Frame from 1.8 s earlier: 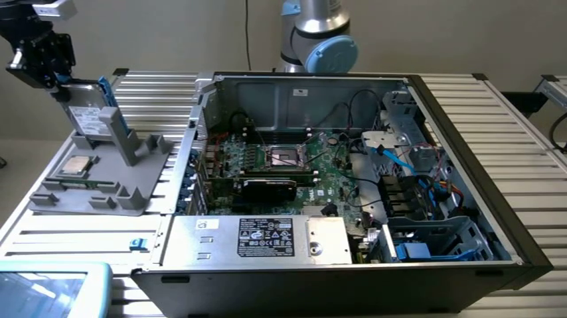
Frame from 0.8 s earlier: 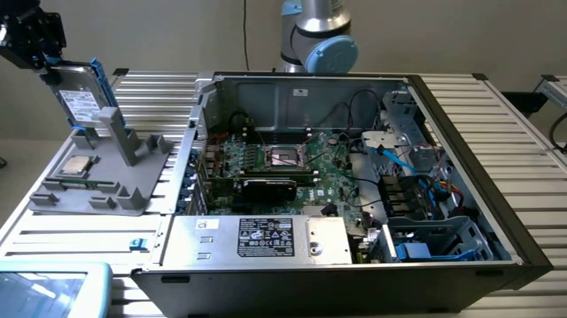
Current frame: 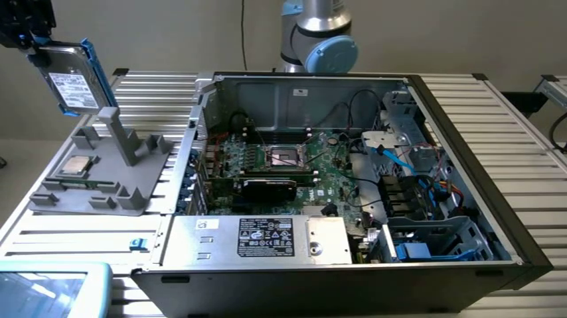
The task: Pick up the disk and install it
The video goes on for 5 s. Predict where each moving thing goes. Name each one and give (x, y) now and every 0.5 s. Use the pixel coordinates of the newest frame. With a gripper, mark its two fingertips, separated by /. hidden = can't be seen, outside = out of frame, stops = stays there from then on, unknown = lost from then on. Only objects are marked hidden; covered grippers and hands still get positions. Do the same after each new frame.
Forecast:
hard disk in blue caddy: (74, 79) (75, 74) (76, 70) (77, 65) (79, 60) (83, 51) (87, 43) (93, 36) (103, 30) (114, 24) (125, 16)
gripper: (37, 65)/(46, 58) (33, 59)/(43, 51) (31, 56)/(41, 49) (34, 51)/(44, 44) (41, 44)/(50, 36) (45, 35)/(54, 27) (47, 25)/(56, 17) (53, 18)/(62, 10) (65, 12)/(74, 4) (76, 3)/outside outside

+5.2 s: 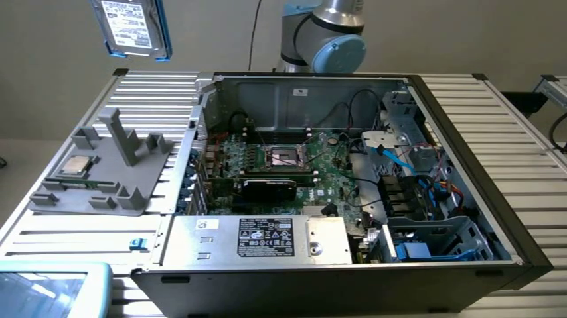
hard disk in blue caddy: (128, 12) (135, 8) (139, 5) (140, 5) (141, 6) (146, 7) (151, 8) (158, 9) (166, 10) (174, 13) (177, 14)

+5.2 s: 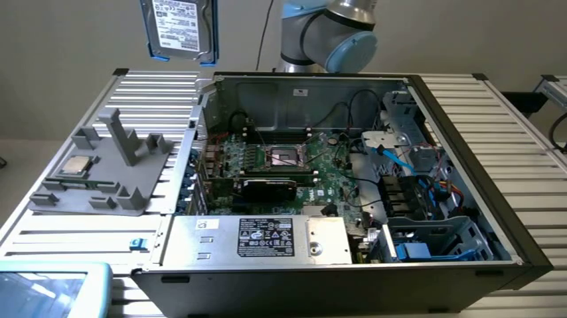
hard disk in blue caddy: (179, 14) (185, 16) (190, 17) (196, 19) (204, 20) (217, 23) (232, 27) (243, 31) (253, 37) (259, 43) (266, 49)
gripper: outside outside outside outside outside outside outside (214, 0)/outside (221, 6)/outside (227, 12)/(230, 3) (233, 18)/(236, 8)

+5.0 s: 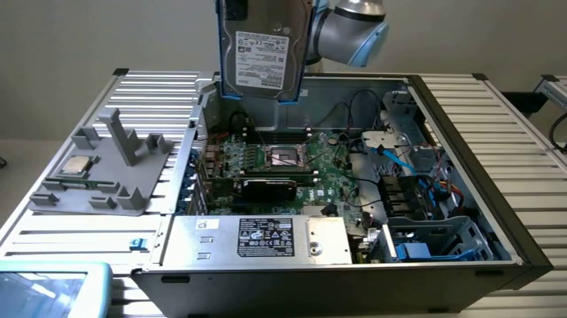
hard disk in blue caddy: (266, 49) (276, 54) (284, 58) (288, 59) (293, 60) (298, 62) (311, 69) (325, 77) (341, 85) (362, 92) (385, 99)
gripper: (233, 18)/(236, 8) (243, 25)/(246, 14) (253, 30)/(256, 19) (255, 31)/(258, 19) (258, 31)/(260, 20) (264, 35)/(266, 23) (277, 43)/(278, 30) (290, 52)/(290, 38) (306, 62)/(305, 47) (327, 70)/(325, 54) (353, 77)/(348, 60)

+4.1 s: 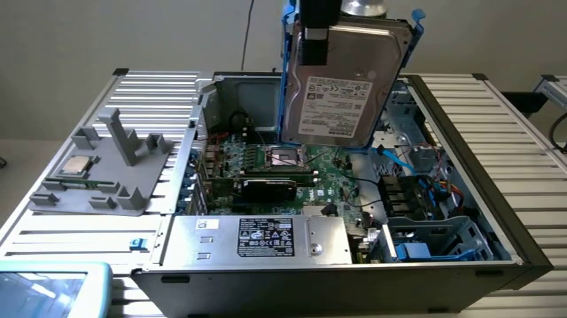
hard disk in blue caddy: (344, 87) (367, 93) (390, 100) (413, 107) (427, 110) (440, 113) (445, 113) (460, 114) (468, 118) (484, 129) (504, 141)
gripper: (310, 63)/(309, 48) (332, 71)/(329, 55) (358, 78)/(354, 61) (387, 85)/(380, 67) (410, 91)/(401, 72) (416, 94)/(407, 75) (420, 94)/(411, 74) (432, 93)/(421, 74) (438, 100)/(427, 79) (459, 114)/(446, 92) (485, 128)/(470, 104)

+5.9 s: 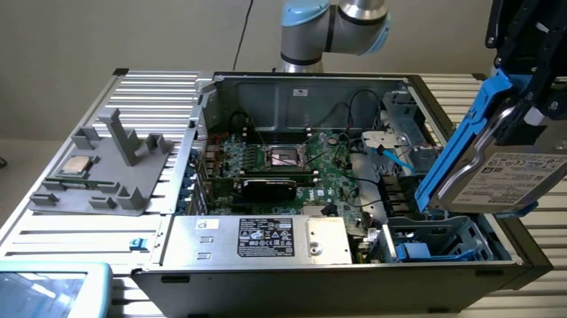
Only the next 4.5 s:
hard disk in blue caddy: (526, 152) (519, 158) (511, 163) (507, 167) (507, 167) (506, 168) (503, 170) (497, 177) (494, 181) (492, 184)
gripper: (509, 140)/(492, 115) (502, 148)/(486, 124) (494, 155)/(479, 131) (491, 157)/(477, 133) (491, 157)/(476, 133) (491, 157)/(476, 133) (489, 160)/(474, 136) (483, 168)/(469, 144) (477, 175)/(464, 151) (477, 175)/(464, 151)

